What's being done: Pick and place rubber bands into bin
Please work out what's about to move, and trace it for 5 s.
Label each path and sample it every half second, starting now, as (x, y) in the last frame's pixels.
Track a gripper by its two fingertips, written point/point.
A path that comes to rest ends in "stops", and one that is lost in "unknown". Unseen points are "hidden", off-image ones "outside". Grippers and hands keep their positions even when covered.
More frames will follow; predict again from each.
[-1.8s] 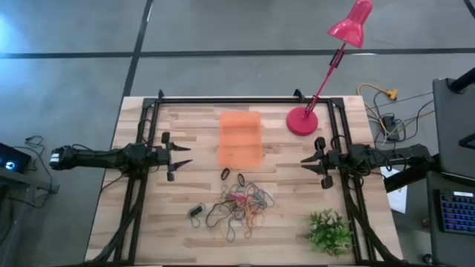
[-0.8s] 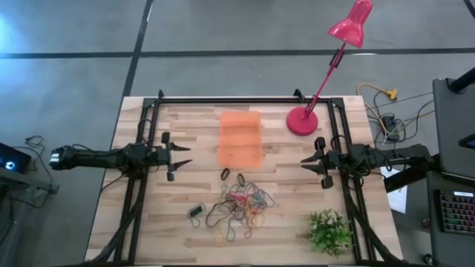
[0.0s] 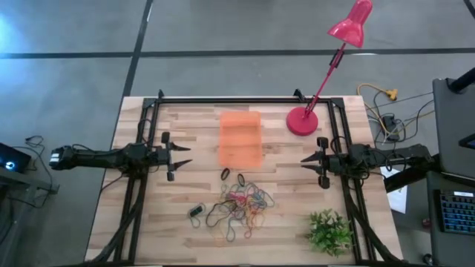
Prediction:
robot's left gripper: (192, 152)/(193, 161) (192, 149)/(192, 157) (194, 150)/(195, 157) (201, 165)/(201, 172) (208, 175)/(207, 182) (219, 200)/(213, 207) (224, 198)/(221, 207) (222, 199)/(220, 208) (220, 201)/(218, 209) (219, 203)/(218, 207) (221, 204)/(221, 204)

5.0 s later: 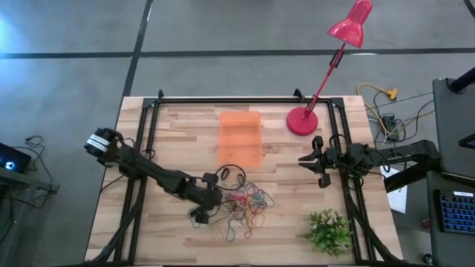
long black rubber band: (221, 212) (221, 212) (221, 212) (221, 211) (221, 211) (222, 211) (221, 202) (219, 191) (231, 162) (240, 144) (244, 150)
robot's left gripper: (221, 204)/(221, 204) (221, 204)/(221, 204) (222, 202)/(222, 206) (223, 202)/(222, 207) (221, 203)/(220, 204) (223, 202)/(223, 202) (229, 190)/(229, 190) (239, 155)/(239, 155) (236, 124)/(236, 124) (236, 125)/(238, 132) (233, 132)/(234, 139)

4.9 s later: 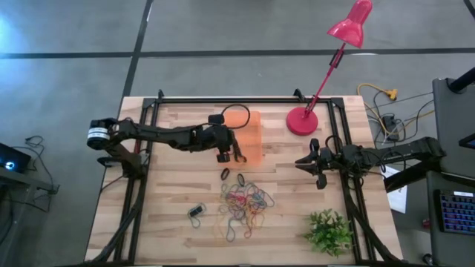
robot's left gripper: (233, 132)/(234, 139) (218, 164)/(218, 171) (220, 180)/(220, 188) (223, 176)/(222, 184) (225, 177)/(225, 184) (225, 179)/(225, 181) (227, 180)/(227, 180) (226, 187)/(226, 188) (225, 187)/(225, 189) (224, 187)/(224, 189) (229, 187)/(229, 187)

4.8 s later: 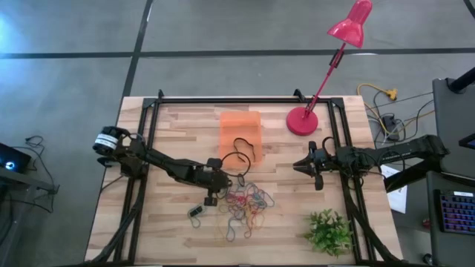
robot's left gripper: (226, 185)/(226, 186) (236, 174)/(236, 174) (235, 148)/(235, 148) (233, 147)/(234, 153) (225, 175)/(224, 182) (210, 182)/(210, 189) (201, 175)/(201, 182) stops
robot's right gripper: (292, 168)/(292, 166) (292, 168)/(292, 166) (292, 168)/(292, 166) (292, 167)/(292, 165) (289, 178)/(288, 175) (259, 189)/(258, 186) (245, 194)/(244, 192) (241, 193)/(240, 188) (242, 189)/(240, 184) (244, 186)/(242, 182) (244, 184)/(244, 184)

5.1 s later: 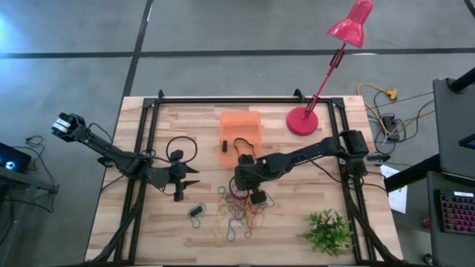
thick black rubber band: (196, 211) (196, 211) (196, 211) (196, 211) (196, 211) (197, 212) (199, 212) (205, 207) (215, 198) (219, 197) (223, 194)
blue-gray rubber band: (196, 215) (196, 215) (196, 215) (196, 215) (196, 215) (196, 215) (196, 215) (200, 209) (211, 198) (216, 197) (218, 194)
robot's left gripper: (199, 173)/(199, 180) (200, 173)/(201, 180) (201, 173)/(201, 181) (201, 189)/(200, 196) (202, 203)/(201, 209) (202, 206)/(201, 213) (202, 209)/(202, 213) (208, 205)/(208, 205) (217, 197)/(217, 197) (217, 195)/(216, 199) (224, 186)/(223, 190)
robot's right gripper: (243, 184)/(243, 184) (240, 157)/(240, 157) (241, 155)/(240, 150) (243, 179)/(240, 171) (248, 194)/(245, 185) (249, 194)/(247, 187) (249, 194)/(247, 188) (250, 194)/(248, 188) stops

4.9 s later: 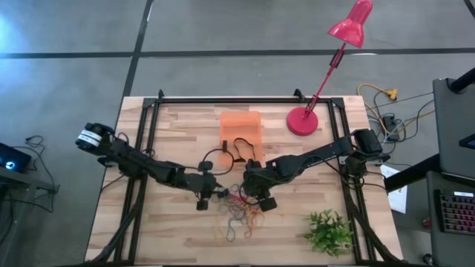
blue-gray rubber band: (218, 194) (218, 194) (220, 195) (220, 195) (220, 195) (221, 195) (224, 194) (225, 197) stops
robot's left gripper: (222, 188)/(222, 192) (226, 187)/(225, 190) (228, 190)/(228, 194) (230, 189)/(230, 193) (230, 187)/(230, 196) (230, 190)/(230, 194) (231, 191)/(231, 191) (231, 194)/(231, 196) (230, 196)/(230, 199) stops

